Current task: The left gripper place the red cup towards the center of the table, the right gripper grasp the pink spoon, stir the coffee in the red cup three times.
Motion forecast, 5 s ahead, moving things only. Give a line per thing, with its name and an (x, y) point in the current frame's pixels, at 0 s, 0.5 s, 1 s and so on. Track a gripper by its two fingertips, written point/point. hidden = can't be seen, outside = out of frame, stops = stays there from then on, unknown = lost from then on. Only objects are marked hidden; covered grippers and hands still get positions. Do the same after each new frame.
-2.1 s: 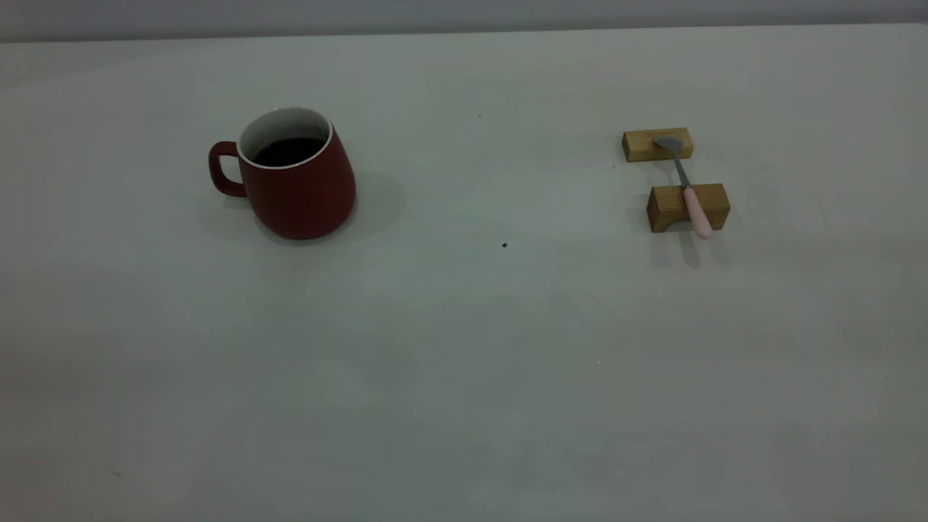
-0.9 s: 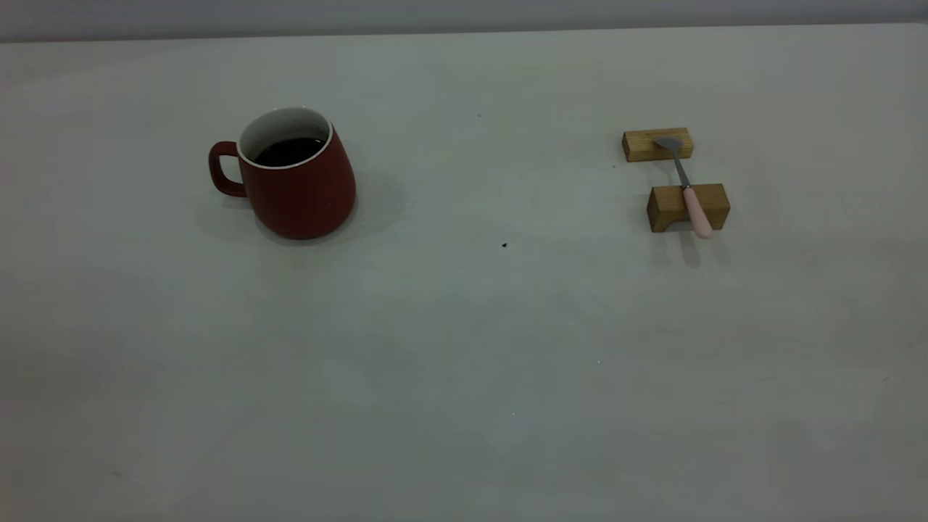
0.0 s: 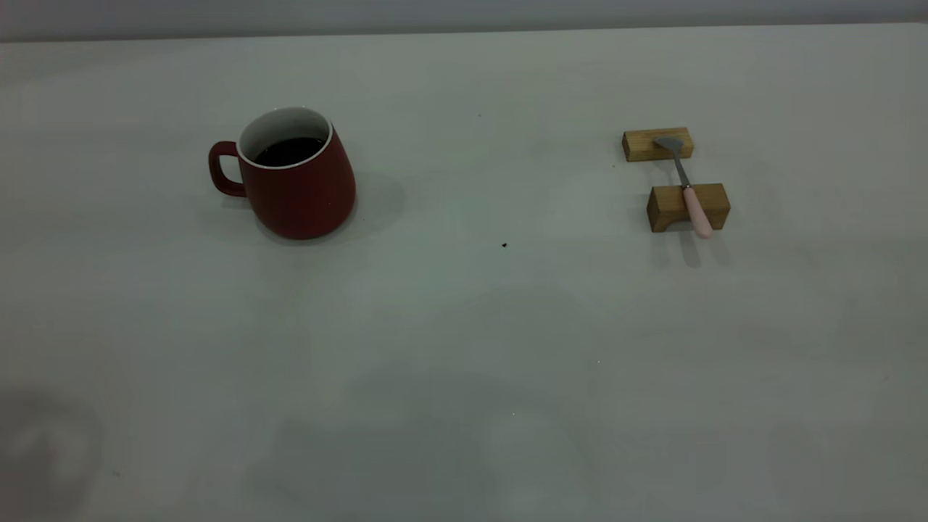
red cup: (291, 173) (291, 173) (291, 173) (291, 173) (294, 177) (297, 182) (300, 187) (308, 194) (316, 201) stops
robot's left gripper: outside outside (93, 53)/(124, 81) (203, 104)/(204, 138) (236, 113)/(232, 148) (261, 104)/(258, 136) (249, 105)/(236, 135) (276, 112)/(256, 139) (276, 133)/(255, 158) (276, 143)/(256, 167) (211, 105)/(197, 125)

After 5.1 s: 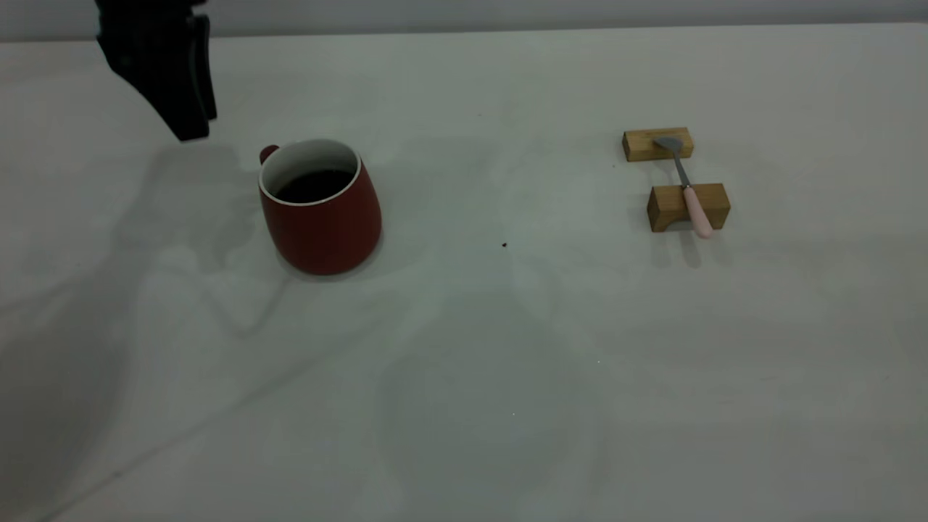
red cup: (320, 206) (320, 206) (350, 201) (427, 186) (442, 183) (453, 180) (465, 177) stops
robot's left gripper: (204, 115)/(194, 133) (221, 206)/(216, 222) (273, 220)/(270, 238) (366, 203)/(366, 227) (359, 198)/(360, 221) outside outside outside outside outside outside

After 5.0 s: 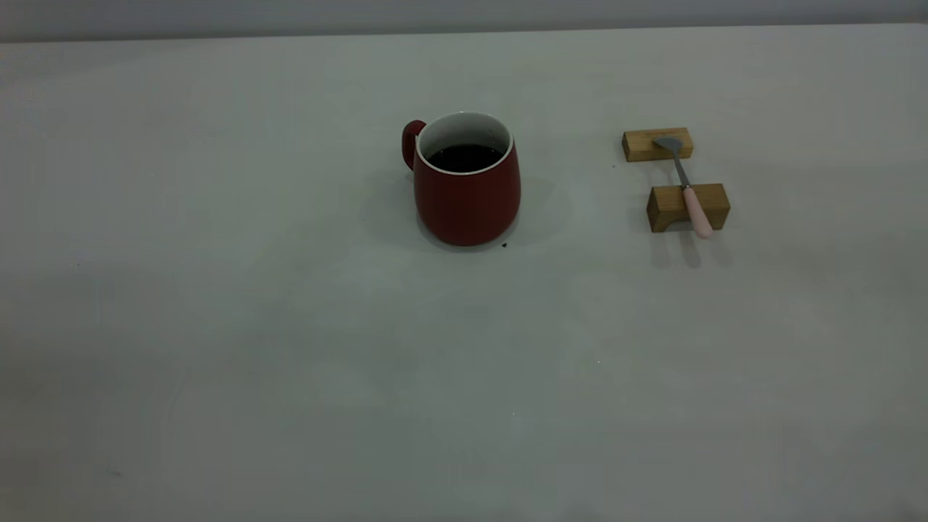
pink-handled spoon: (687, 187) (687, 187) (687, 187) (687, 187) (687, 187) (704, 178) (731, 164) (650, 73) hidden (459, 33) (473, 100)
robot's right gripper: outside (892, 43)/outside (687, 152)/(754, 160) (660, 191)/(721, 187) (663, 212)/(724, 207) (669, 247)/(724, 241) (721, 220)/(734, 218) (501, 60)/(513, 73) outside outside (455, 64)/(454, 73)

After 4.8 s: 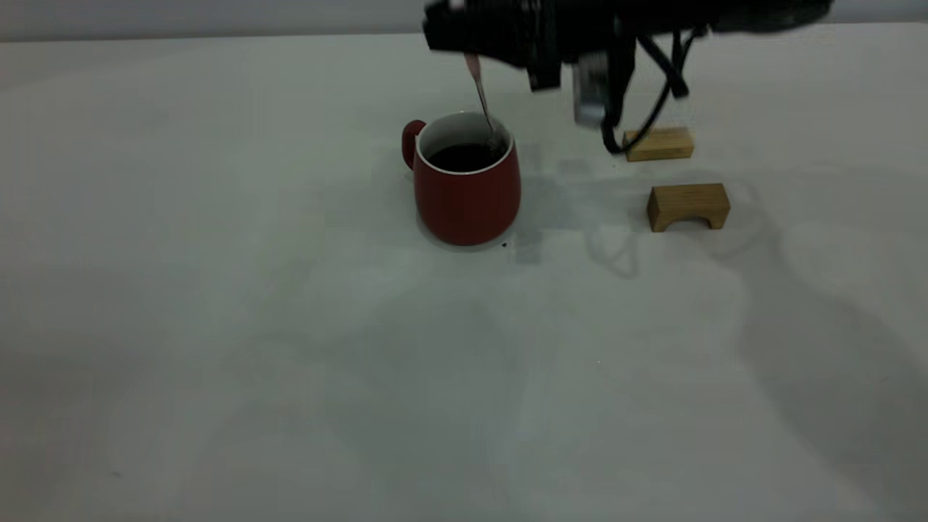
pink-handled spoon: (477, 75) (470, 124) (466, 99) (450, 99) (441, 125) (460, 128) (460, 133) (445, 138) (439, 137) stops
robot's right gripper: (431, 20)/(430, 30) (427, 82)/(426, 91) (436, 59)/(434, 68) (403, 57)/(402, 67) (408, 90)/(407, 99) (448, 70)/(446, 79) (427, 97)/(426, 106) (426, 92)/(428, 137) (470, 97)/(516, 133) outside outside

